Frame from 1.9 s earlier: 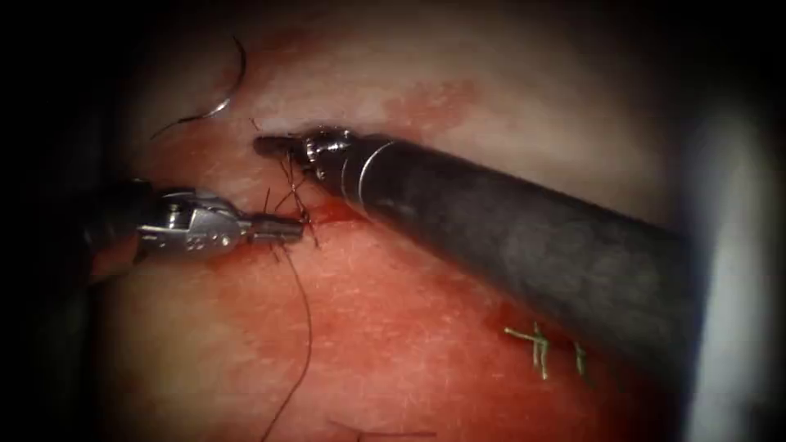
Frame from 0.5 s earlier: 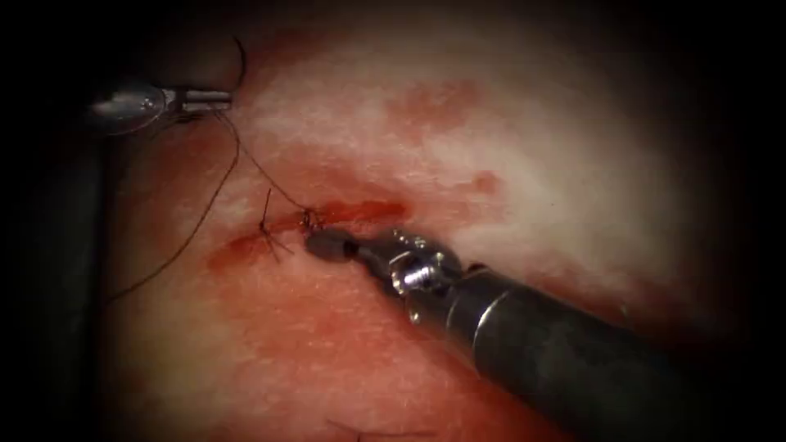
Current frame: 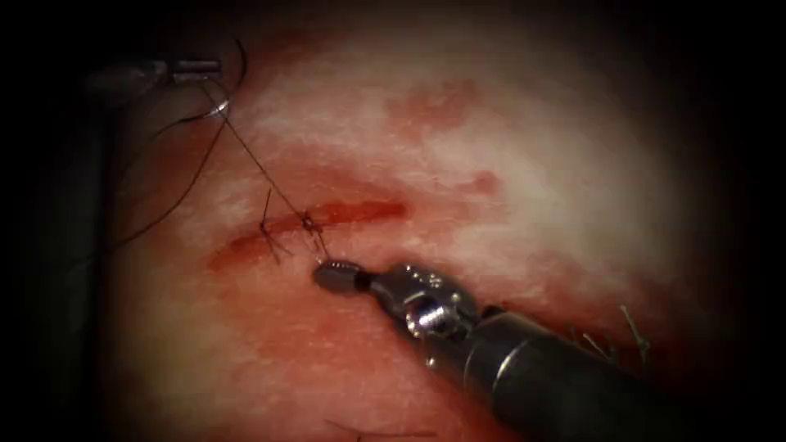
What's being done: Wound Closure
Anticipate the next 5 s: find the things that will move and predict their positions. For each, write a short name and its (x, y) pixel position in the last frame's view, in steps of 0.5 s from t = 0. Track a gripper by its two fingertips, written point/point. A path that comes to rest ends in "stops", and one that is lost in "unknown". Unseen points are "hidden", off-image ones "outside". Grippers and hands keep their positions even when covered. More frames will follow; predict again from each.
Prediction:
long black suture thread: (203, 172) (211, 157) (220, 141) (228, 130) (229, 138) (231, 145) (236, 142) (241, 141) stops
short black suture tail: (322, 260) (326, 267) (331, 274) (330, 279) (313, 272) (295, 265) (294, 270) (292, 272) (284, 277) stops
left gripper: (221, 65)/(220, 76) (210, 55)/(210, 65) (200, 44)/(201, 54) (196, 37)/(198, 47) (221, 42)/(222, 53) (246, 47)/(246, 60) (256, 52)/(256, 66) (270, 58)/(271, 74) (279, 62)/(281, 80) stops
right gripper: (314, 270)/(314, 277) (326, 285)/(325, 292) (337, 300)/(336, 307) (345, 301)/(342, 313) (338, 250)/(328, 282) (332, 198)/(313, 250) (299, 184)/(276, 234) (271, 177)/(248, 225) (254, 176)/(234, 223) (245, 175)/(224, 225) (239, 181)/(225, 216)

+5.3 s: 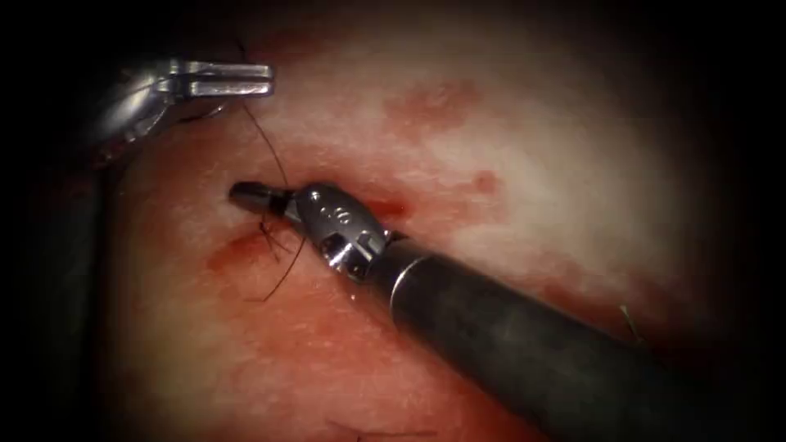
long black suture thread: (243, 142) (224, 120) (212, 103) (201, 102) (277, 170) (404, 256) (489, 248) (575, 239) (583, 264) stops
short black suture tail: (284, 275) (287, 265) (286, 264) (285, 266) (285, 266) (285, 266) (285, 266) (285, 266) (285, 266) (283, 247) (285, 218)
left gripper: (273, 71)/(273, 88) (243, 45)/(244, 60) (217, 16)/(220, 30) (192, 13)/(195, 26) (201, 81)/(208, 110) (229, 172)/(240, 225) (237, 218)/(244, 274) (246, 263)/(247, 324) (262, 262)/(263, 311) (273, 230)/(273, 254) (281, 188)/(280, 201)
right gripper: (232, 188)/(230, 196) (322, 188)/(310, 233) (359, 189)/(341, 248) (361, 196)/(344, 255) (366, 207)/(351, 265) (391, 208)/(379, 265) (487, 170)/(488, 224) (583, 131)/(597, 184) (566, 117)/(566, 173) (452, 146)/(444, 212) (360, 168)/(353, 234)

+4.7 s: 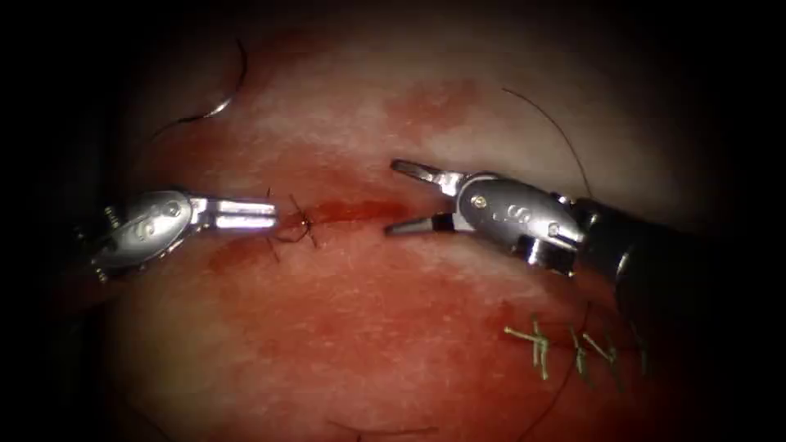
short black suture tail: (281, 233) (287, 207) (294, 181) (295, 178) (295, 182) (298, 179) (294, 177) (255, 184) (168, 204) (161, 210) (161, 210)
left gripper: (275, 209)/(275, 222) (285, 175)/(284, 188) (294, 141)/(293, 153) (296, 141)/(296, 154) (296, 151)/(297, 163) (303, 153)/(303, 165) (300, 155)/(300, 168) (263, 164)/(263, 177) (175, 191)/(179, 208) (162, 178)/(174, 235) (169, 118)/(189, 182)
right gripper: (392, 163)/(384, 231) (339, 171)/(331, 236) (286, 178)/(278, 241) (282, 175)/(264, 235) (290, 171)/(260, 226) (262, 183)/(246, 225) (249, 200)/(247, 219) (281, 191)/(278, 251) (367, 194)/(361, 259) (376, 208)/(370, 271) (374, 214)/(368, 277)

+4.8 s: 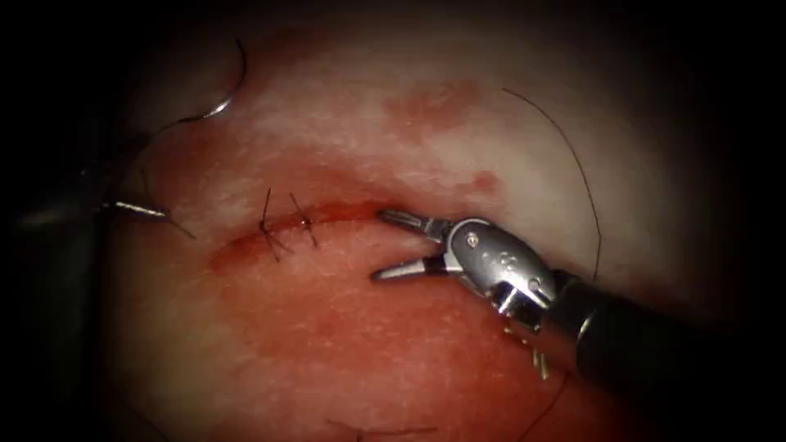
curved suture needle: (224, 91) (224, 91) (224, 91) (226, 91) (235, 80) (247, 80) (289, 114) (307, 168) (328, 222) (334, 235) (336, 243)
long black suture thread: (583, 264) (583, 264) (583, 264) (583, 264) (510, 293) (473, 307) (463, 297) (454, 284) (439, 274) (442, 284) (448, 295)
left gripper: (150, 139)/(167, 215) (199, 87)/(222, 132) (232, 53)/(262, 84) (243, 52)/(275, 87) (265, 58)/(278, 74) (286, 76)/(289, 84) (333, 118)/(335, 132) (351, 186)/(349, 201) (368, 255)/(362, 271) (373, 276)/(367, 292) (373, 289)/(368, 305)
right gripper: (377, 214)/(372, 276) (369, 214)/(361, 277) (361, 216)/(353, 277) (359, 217)/(350, 279) (358, 219)/(349, 282) (363, 219)/(355, 281) (397, 200)/(386, 262) (420, 150)/(412, 211) (407, 121)/(404, 170) (359, 148)/(367, 189) (314, 174)/(331, 211)

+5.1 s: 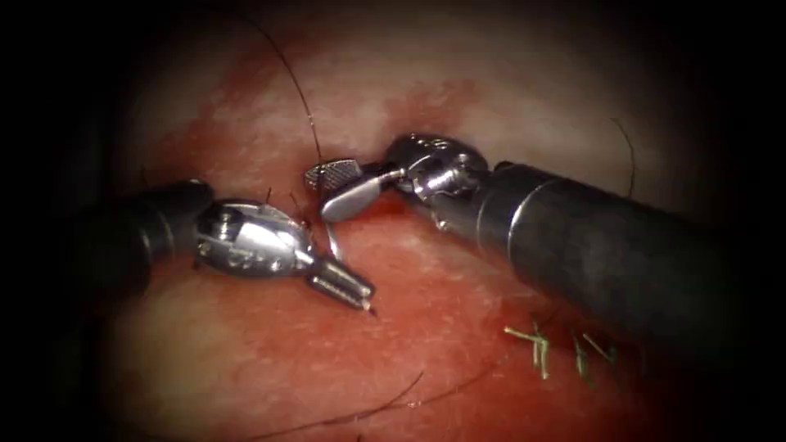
curved suture needle: (336, 244) (340, 248) (360, 237) (364, 222) (349, 203) (336, 199) (328, 207) (320, 223) stops
long black suture thread: (448, 295) (448, 295) (418, 313) (402, 318) (384, 329) (376, 336) (362, 336) (327, 325) (281, 299) (271, 292) (272, 289)
left gripper: (373, 291)/(368, 307) (378, 293)/(373, 309) (379, 232)/(323, 336) (334, 180)/(338, 247) (320, 160)/(351, 237) (316, 158)/(356, 233) (339, 196)/(348, 216) (336, 215)/(339, 224) (338, 216)/(340, 225) (337, 213)/(340, 222) (342, 214)/(346, 222)
right gripper: (306, 177)/(323, 215) (310, 187)/(315, 203) (330, 177)/(334, 193) (339, 160)/(341, 176) (330, 139)/(331, 157) (321, 135)/(322, 152) (312, 141)/(312, 166) (305, 140)/(304, 192) (303, 128)/(298, 194) (294, 164)/(291, 198) (296, 179)/(295, 200)

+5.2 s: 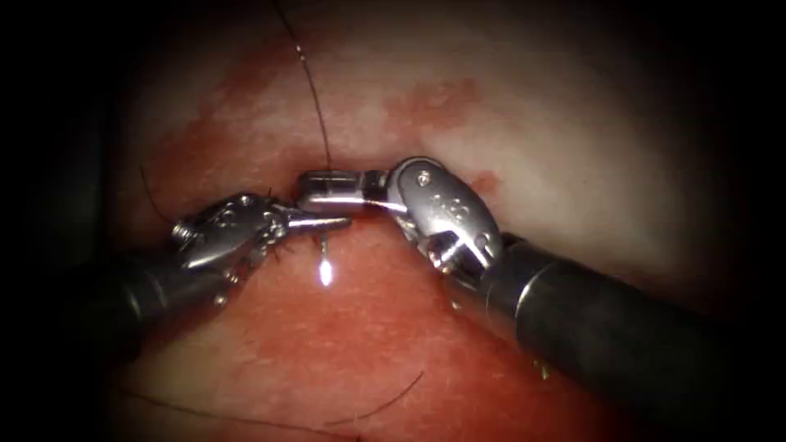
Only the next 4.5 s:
curved suture needle: (324, 225) (340, 206) (380, 181) (380, 174) (370, 172) (360, 169) (350, 163) (340, 157) (339, 164) (338, 176)
long black suture thread: (275, 289) (282, 282) (318, 267) (322, 260) (318, 256) (313, 252) (303, 249) (292, 246) stops
left gripper: (346, 215)/(350, 223) (302, 166)/(335, 235) (340, 225)/(348, 245) (354, 244)/(356, 253) (362, 252)/(363, 261) (370, 260)/(371, 269) (368, 260)/(370, 269) (367, 260)/(368, 269) (365, 257)/(366, 266) (361, 257)/(362, 265)
right gripper: (300, 179)/(298, 200) (318, 160)/(316, 179) (357, 135)/(357, 155) (357, 132)/(356, 151) (347, 133)/(346, 152) (336, 135)/(335, 153) (328, 130)/(327, 148) (319, 125)/(319, 142) (318, 131)/(317, 149) (314, 144)/(314, 161)

